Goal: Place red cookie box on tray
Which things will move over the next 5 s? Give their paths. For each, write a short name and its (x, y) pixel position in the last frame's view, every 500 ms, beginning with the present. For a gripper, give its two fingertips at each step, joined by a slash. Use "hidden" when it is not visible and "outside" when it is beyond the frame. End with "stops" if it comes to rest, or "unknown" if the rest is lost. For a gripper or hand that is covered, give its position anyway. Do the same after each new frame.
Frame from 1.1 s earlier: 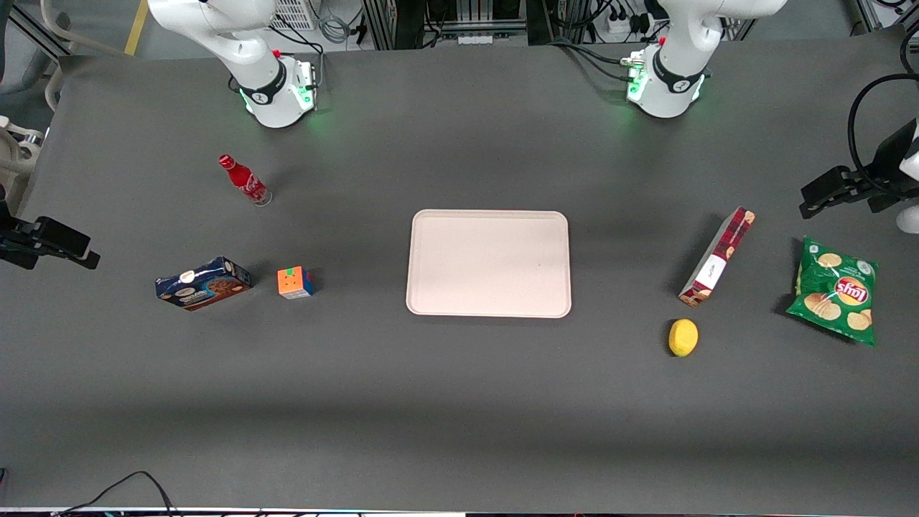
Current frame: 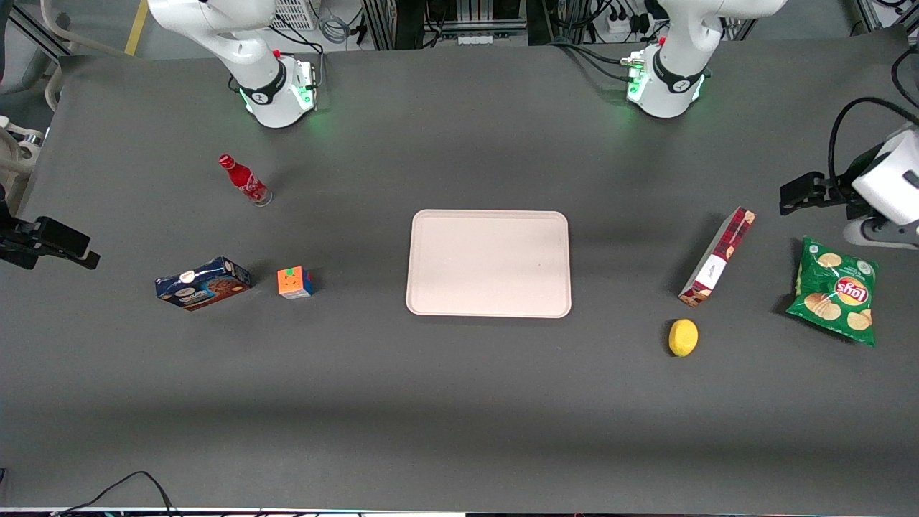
red cookie box: (717, 256) (717, 256) (717, 256) (717, 257) (718, 258) (720, 260) (727, 253) (689, 235) (609, 237) (557, 255) (552, 256)
gripper: (783, 210)/(844, 213) (763, 238)/(814, 247) (721, 242)/(763, 255) (713, 246)/(753, 260) (705, 249)/(743, 263) (713, 256)/(724, 260) (726, 257)/(731, 259) (696, 232)/(703, 234) (588, 231)/(595, 232) (549, 255)/(555, 256) (541, 254)/(546, 254)

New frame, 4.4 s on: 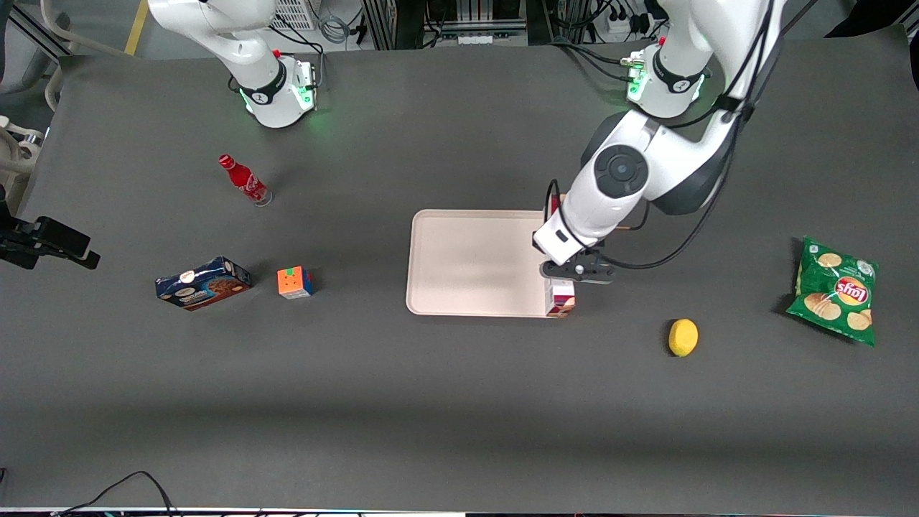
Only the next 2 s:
gripper: (554, 255)/(560, 256) (540, 254)/(546, 254) (541, 256)/(546, 257) (533, 260)/(560, 261) (583, 263)/(630, 264)

